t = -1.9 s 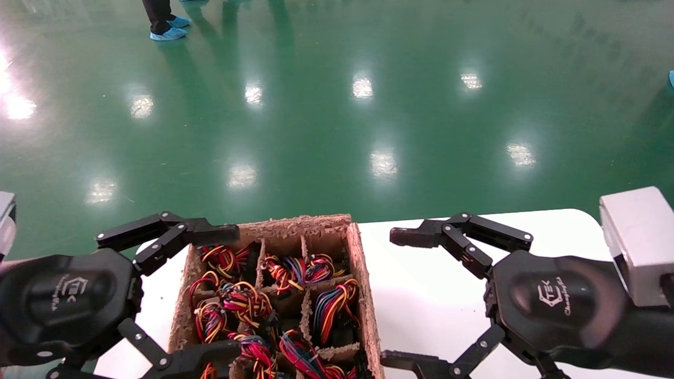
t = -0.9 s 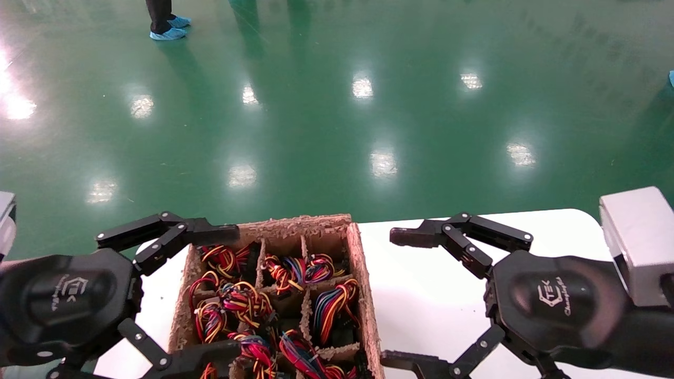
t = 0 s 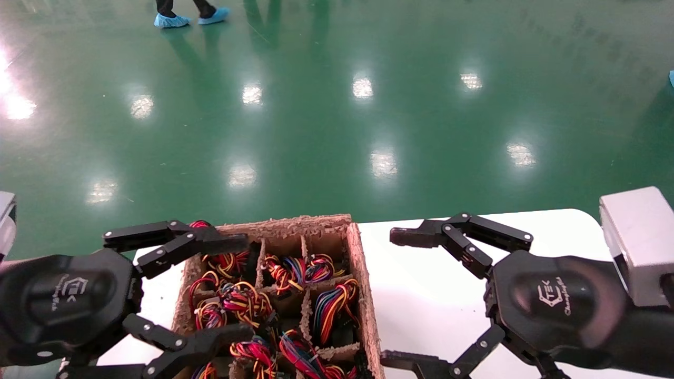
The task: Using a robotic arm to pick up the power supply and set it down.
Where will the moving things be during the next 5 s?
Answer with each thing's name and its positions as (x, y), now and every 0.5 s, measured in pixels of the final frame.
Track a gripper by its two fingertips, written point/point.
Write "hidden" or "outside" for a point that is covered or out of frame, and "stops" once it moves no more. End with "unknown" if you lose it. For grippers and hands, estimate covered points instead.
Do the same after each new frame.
grey power supply with coloured cables: (334, 318) (334, 318) (334, 318) (334, 318) (334, 318) (333, 319) (332, 322) (329, 322) (327, 312) (329, 284) (359, 220)
robot's left gripper: (246, 336)/(244, 244) (256, 310)/(254, 261) (259, 290)/(259, 278) stops
robot's right gripper: (403, 357)/(405, 259) (403, 357)/(405, 259) (375, 339)/(384, 255) (338, 329)/(348, 260) (338, 342)/(344, 279) (340, 340)/(344, 290) (339, 328)/(341, 305) (332, 315)/(332, 307) (330, 298)/(331, 292) (340, 238)/(342, 232) (368, 126)/(371, 121)

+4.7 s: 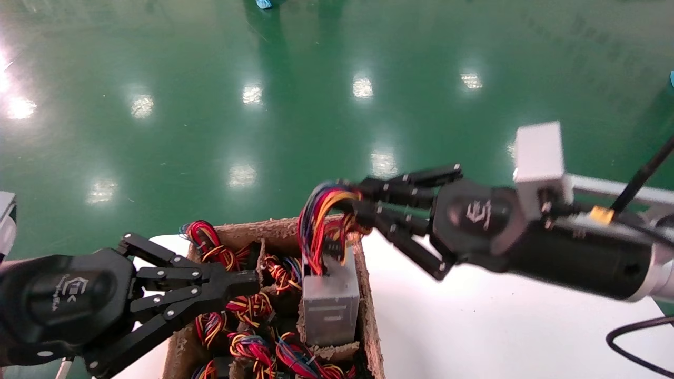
grey power supply with coloured cables: (331, 270) (378, 187) (424, 105) (515, 165) (554, 197) (545, 210) (530, 212) (518, 212) (503, 216) stops
robot's right gripper: (347, 201)/(349, 195) (394, 71)/(397, 67) (472, 49)/(475, 47) (552, 109)/(556, 108) (594, 150)/(598, 149) (586, 168)/(589, 167) (569, 171)/(573, 170) (558, 173)/(561, 172) (545, 179)/(548, 178) (539, 180)/(543, 179) (538, 185)/(541, 184)

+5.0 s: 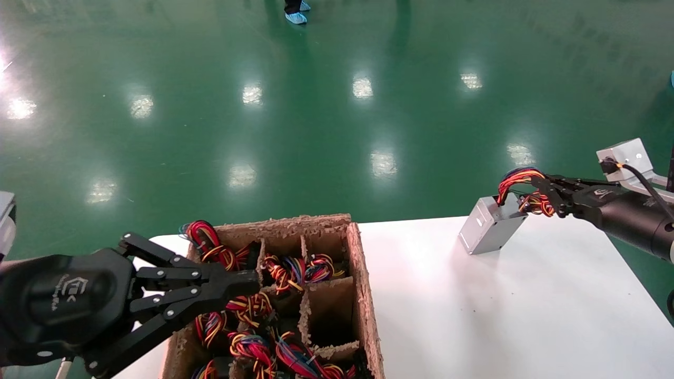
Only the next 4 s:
robot's left gripper: (259, 287)/(259, 281) (259, 287)/(259, 281) (259, 287)/(259, 281) (259, 287)/(259, 281) (259, 287)/(259, 281) (259, 291)/(259, 277) (256, 312)/(254, 260) (244, 338)/(243, 242) (238, 348)/(238, 237)
robot's right gripper: (538, 185)/(541, 184) (536, 186)/(540, 184) (528, 186)/(542, 180) (507, 183)/(535, 169) (467, 195)/(496, 172) (433, 220)/(457, 183) (408, 275)/(423, 213) (403, 367)/(404, 264) (404, 367)/(404, 264)

